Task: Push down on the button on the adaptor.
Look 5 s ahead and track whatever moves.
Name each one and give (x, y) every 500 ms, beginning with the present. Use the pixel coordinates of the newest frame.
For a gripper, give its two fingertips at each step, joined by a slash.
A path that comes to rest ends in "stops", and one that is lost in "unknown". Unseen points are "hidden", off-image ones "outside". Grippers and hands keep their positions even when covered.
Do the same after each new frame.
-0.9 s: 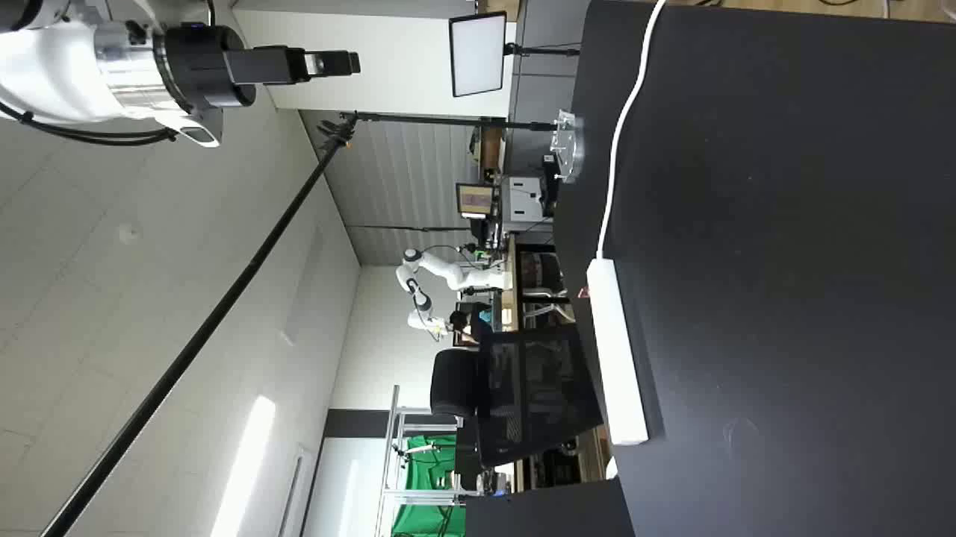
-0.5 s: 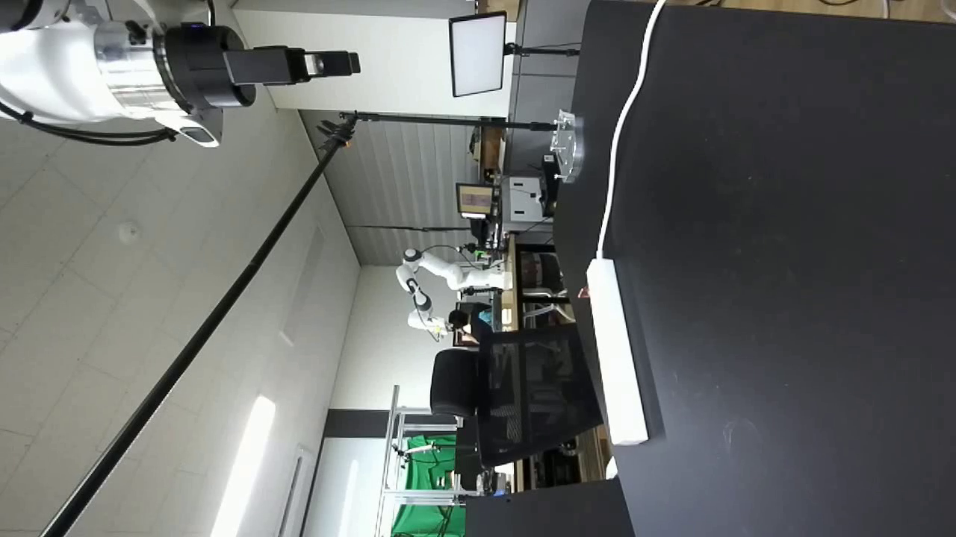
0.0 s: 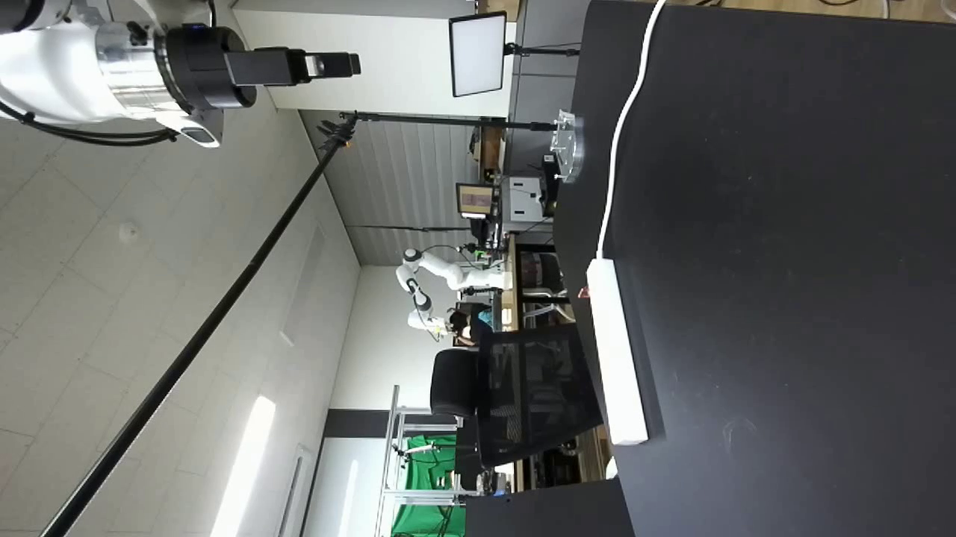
black robot gripper: (360, 63)/(358, 67) (423, 128)/(423, 155) (477, 160)/(477, 178) (526, 188)/(526, 196) (526, 193)/(526, 199) (528, 209)/(528, 214) (539, 241)/(539, 247) (563, 262)/(563, 268) (581, 277)/(581, 283) (591, 277)/(591, 283) (593, 277)/(593, 283)

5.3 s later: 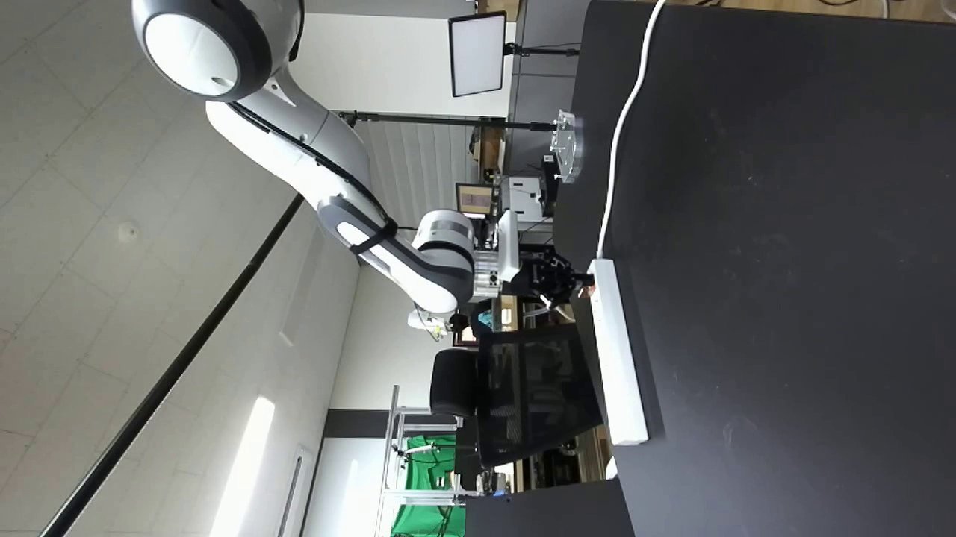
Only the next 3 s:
white power strip: (617, 352) (610, 352) (605, 350) (603, 346) stops
black robot gripper: (595, 277)/(595, 283) (591, 279)/(591, 285) (584, 277)/(584, 283) (574, 268)/(574, 274) (564, 259)/(564, 265) (508, 245)/(508, 251) (473, 226)/(474, 242)

